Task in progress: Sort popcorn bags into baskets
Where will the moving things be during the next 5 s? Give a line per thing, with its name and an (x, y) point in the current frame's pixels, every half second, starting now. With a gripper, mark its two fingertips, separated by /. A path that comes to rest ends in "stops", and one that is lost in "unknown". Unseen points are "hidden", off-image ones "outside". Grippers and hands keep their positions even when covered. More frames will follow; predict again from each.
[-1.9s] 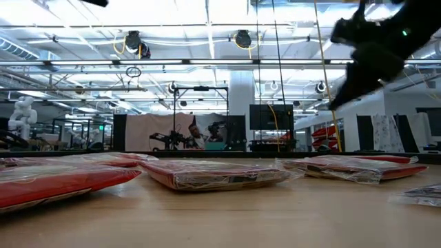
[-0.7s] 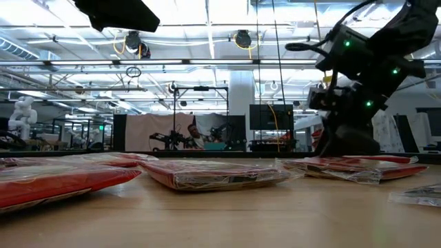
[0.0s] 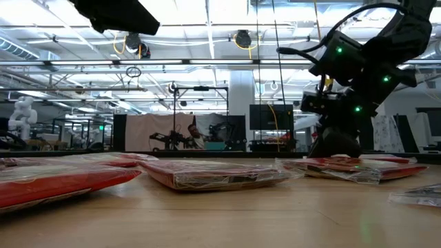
red wrapped popcorn bag: (362, 162) (311, 147) (305, 141) (304, 135) (299, 126) (274, 96) (219, 38) (147, 20) (48, 30) (3, 36) hidden
robot's left gripper: (159, 32)/(160, 28) (179, 56)/(182, 53) (224, 75)/(228, 73) (264, 116)/(273, 129) (266, 127)/(268, 130) (245, 86)/(245, 86) (184, 17)/(184, 17) outside outside outside outside
robot's right gripper: (304, 161)/(304, 161) (281, 129)/(281, 129) (288, 117)/(288, 117) (283, 108)/(283, 108) (273, 90)/(273, 90) (283, 42)/(282, 46) (309, 50)/(305, 57) (327, 60)/(321, 67) (329, 61)/(322, 68) stops

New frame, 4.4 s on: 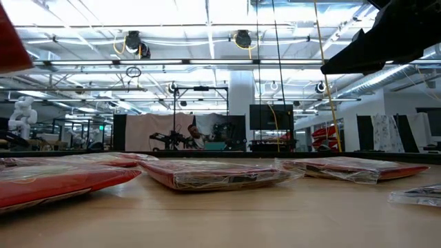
robot's right gripper: (329, 62)/(322, 69) (329, 64)/(323, 70) (329, 63)/(323, 70) (329, 63)/(323, 70) (329, 63)/(323, 70) (329, 63)/(323, 70) (329, 63)/(323, 70) (329, 61)/(324, 70) (325, 27)/(321, 46) (292, 62)/(294, 70) (295, 149)/(298, 133)

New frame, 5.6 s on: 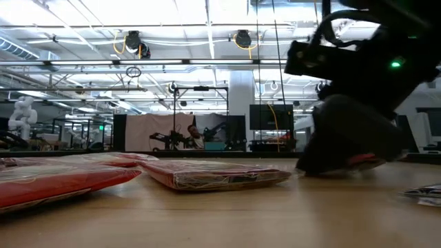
red wrapped popcorn bag: (345, 164) (379, 167) (372, 120) (362, 98) (353, 76) (344, 74) (341, 74) (337, 65) (320, 45) (267, 77) (246, 97)
robot's left gripper: outside outside outside (274, 14)/(281, 1) (284, 28)/(296, 13) (295, 51)/(301, 51) (297, 50)/(299, 50) (296, 51)/(297, 50) outside (242, 41)/(244, 39) (232, 74)/(235, 72)
robot's right gripper: (306, 177)/(307, 175) (341, 166)/(341, 165) (375, 63)/(375, 63) outside outside outside outside outside outside outside/(331, 9) (264, 55)/(275, 53)

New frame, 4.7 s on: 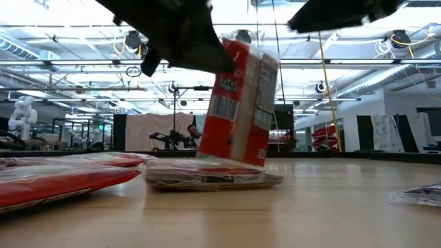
red wrapped popcorn bag: (239, 104) (250, 93) (260, 81) (229, 61) (208, 53) (208, 55) (220, 47) (242, 28) (264, 8) (257, 0) (232, 1)
robot's left gripper: (231, 71)/(234, 69) (237, 66)/(239, 65) (232, 60)/(232, 63) (186, 30)/(182, 38) (185, 34)/(180, 43) (185, 32)/(180, 41) (197, 32)/(192, 41) outside outside outside outside
robot's right gripper: (286, 28)/(294, 31) (265, 70)/(275, 69) (334, 131)/(326, 132) (321, 106)/(314, 132) (281, 37)/(266, 79) (262, 50)/(248, 90) (254, 66)/(248, 79) (273, 20)/(272, 21) outside outside outside

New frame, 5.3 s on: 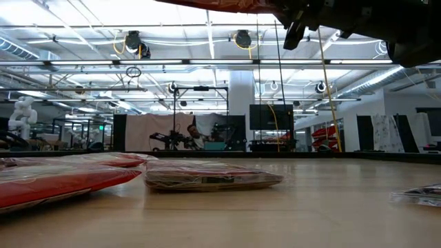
robot's right gripper: outside outside outside outside outside (218, 36)/(220, 52) (223, 49)/(223, 63) (233, 53)/(231, 67) (237, 51)/(233, 65) stops

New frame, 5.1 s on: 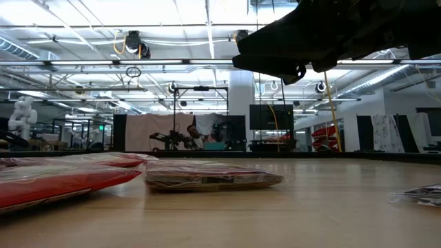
red wrapped popcorn bag: (212, 175) (212, 175) (212, 175) (212, 175) (212, 175) (205, 172) (204, 171) (207, 171) (205, 170) (206, 169) (205, 164)
robot's left gripper: outside outside (55, 21)/(43, 13) (136, 21)/(137, 14) (153, 41)/(154, 33) (152, 44)/(152, 36) (152, 46)/(152, 39) (144, 58)/(144, 52) (143, 67)/(143, 62) (152, 96)/(154, 94) (171, 76)/(165, 75)
robot's right gripper: (237, 51)/(233, 65) (237, 51)/(233, 65) (237, 45)/(234, 65) (246, 31)/(245, 46) (223, 142)/(227, 136) (246, 188)/(246, 174) (284, 136)/(279, 127) (282, 151)/(275, 138) (295, 184)/(288, 165) (278, 180)/(277, 175) (269, 149)/(269, 148)

